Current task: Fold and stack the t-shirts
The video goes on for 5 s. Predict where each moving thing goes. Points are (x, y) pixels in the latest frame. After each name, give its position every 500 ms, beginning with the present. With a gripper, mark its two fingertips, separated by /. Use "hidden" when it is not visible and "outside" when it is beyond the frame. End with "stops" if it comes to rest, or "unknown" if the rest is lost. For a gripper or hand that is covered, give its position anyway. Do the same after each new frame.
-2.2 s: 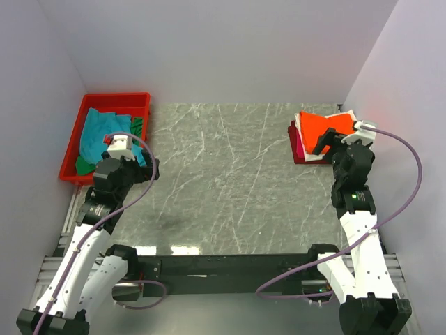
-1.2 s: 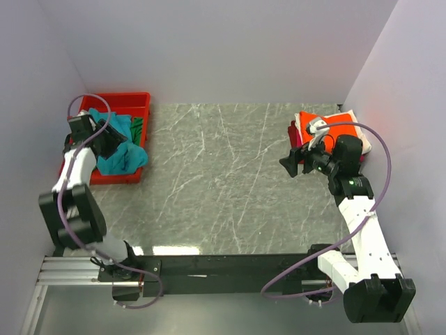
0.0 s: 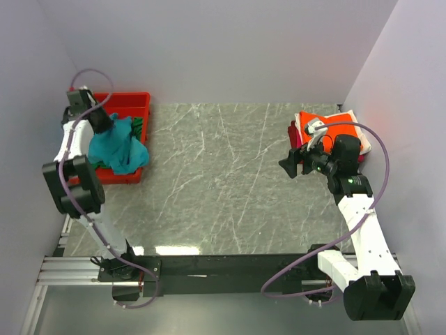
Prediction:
teal t-shirt: (115, 144) (143, 107) (193, 143) (219, 181) (219, 181) (219, 181) (220, 183) (221, 185) (223, 188) (223, 177) (224, 159)
robot's left gripper: (114, 124)/(114, 124) (114, 39)/(114, 39) (198, 101)/(198, 101) (176, 162)/(192, 160) (189, 176)/(204, 178) (196, 142)/(213, 145) (213, 138)/(224, 150) (230, 161)/(234, 173) (234, 171)/(235, 174) (218, 128)/(218, 128) (167, 51)/(167, 51)
robot's right gripper: (280, 161)/(296, 150) (280, 161)/(297, 150) (281, 160)/(299, 150) (271, 185)/(279, 171) (248, 201)/(250, 184) (238, 198)/(241, 185) (243, 195)/(243, 195) (248, 210)/(248, 210) (248, 210)/(248, 210) (260, 195)/(260, 195) (291, 116)/(291, 116)

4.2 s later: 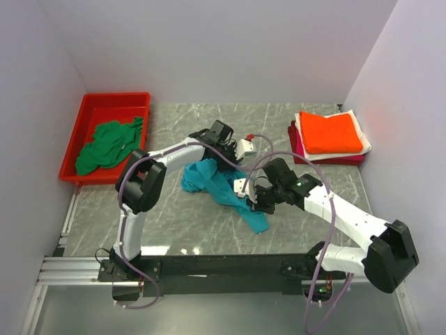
teal t-shirt: (223, 188) (223, 170) (224, 152) (227, 137) (239, 137) (251, 137) (242, 162) (236, 170) (229, 178) stops
robot's left gripper: (235, 170)/(235, 170) (197, 80)/(197, 80) (166, 61)/(166, 61) (180, 77)/(180, 77) (199, 68)/(199, 68) (194, 114)/(194, 114) (162, 166)/(180, 173) (209, 195)/(222, 199) (232, 200)/(243, 209) (232, 207)/(243, 217) (230, 210)/(239, 217)
robot's right gripper: (250, 210)/(250, 210) (273, 146)/(273, 146) (296, 114)/(296, 114) (309, 101)/(309, 101) (317, 63)/(317, 63) (285, 120)/(285, 120) (251, 242)/(242, 224) (270, 185)/(274, 170) (274, 169)/(279, 160) (264, 167)/(270, 159) (265, 166)/(268, 162)

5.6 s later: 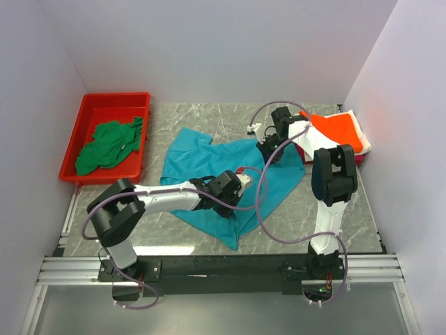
teal t-shirt: (227, 180) (227, 180) (228, 172) (229, 147) (228, 142) (215, 200) stops
robot's left gripper: (232, 214)/(232, 214) (228, 215)/(228, 215) (217, 204)/(217, 204) (167, 80)/(167, 80) (166, 158)/(166, 158) (174, 217)/(176, 237) (178, 168)/(192, 165) (173, 139)/(184, 138) (170, 148)/(181, 147) stops
robot's right gripper: (266, 165)/(266, 165) (264, 170)/(268, 164) (266, 162)/(266, 162) (273, 67)/(273, 67) (300, 156)/(300, 156) (300, 210)/(302, 201) (284, 172)/(287, 169) (277, 151)/(282, 148) (276, 161)/(276, 161) (277, 181)/(283, 176) (279, 161)/(285, 157)

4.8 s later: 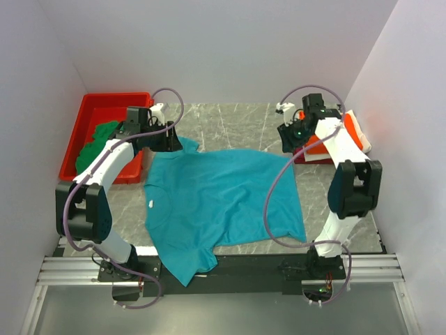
robot's left gripper: (171, 147)/(182, 147) (171, 147)/(182, 147) (171, 147)/(183, 147) (171, 147)/(183, 147) (164, 142)/(177, 143) stops
robot's right gripper: (283, 152)/(289, 147) (277, 150)/(284, 146) (267, 161)/(273, 157) (266, 159)/(266, 159) (248, 198)/(251, 189) (256, 181)/(261, 174) (258, 183)/(263, 177) (259, 183)/(259, 183) (260, 180)/(264, 176) (259, 182)/(263, 178) (260, 186)/(260, 185)

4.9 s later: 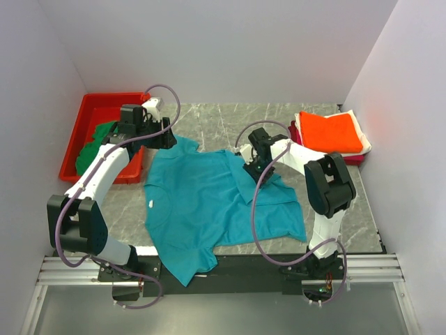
teal t-shirt: (213, 204) (215, 201) (217, 199) (217, 199) (217, 198) (217, 197) (217, 190) (206, 141) (220, 133) (223, 185) (223, 191)
robot's left gripper: (164, 140)/(177, 141) (164, 140)/(176, 141) (157, 136)/(170, 135) (164, 128)/(170, 127) (165, 135)/(172, 135) (174, 134)/(176, 134) (171, 126)/(171, 126) (129, 77)/(129, 77) (86, 88)/(86, 88) (116, 95)/(116, 95) (166, 129)/(166, 129)
robot's right gripper: (259, 187)/(261, 185) (265, 174)/(265, 174) (281, 138)/(281, 138) (278, 136)/(278, 136) (277, 135)/(277, 135) (276, 136)/(276, 136) (276, 124)/(276, 124) (304, 89)/(304, 89) (367, 93)/(367, 93) (328, 88)/(328, 88) (267, 130)/(267, 130)

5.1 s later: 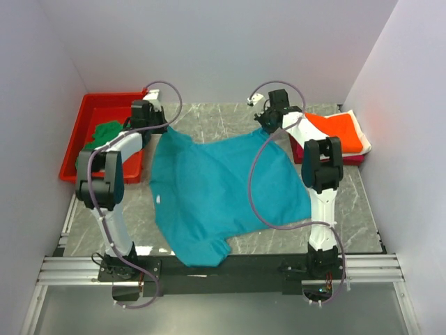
teal t-shirt: (222, 189) (220, 179) (220, 181) (220, 183) (221, 185) (221, 186) stops
robot's left gripper: (168, 124)/(168, 124) (166, 110)/(166, 110) (165, 114)/(165, 114) (164, 124)/(164, 124) (168, 133)/(168, 133) (174, 145)/(174, 145) (173, 151)/(173, 151) (182, 171)/(190, 174) (190, 158)/(193, 158) (199, 170)/(199, 170) (197, 165)/(204, 168)
robot's right gripper: (265, 129)/(265, 129) (271, 114)/(271, 114) (277, 121)/(277, 121) (280, 127)/(280, 127) (284, 128)/(284, 128) (285, 129)/(285, 129) (285, 135)/(285, 135) (287, 148)/(294, 141) (278, 150)/(285, 143) (276, 155)/(283, 148) (278, 163)/(284, 153)

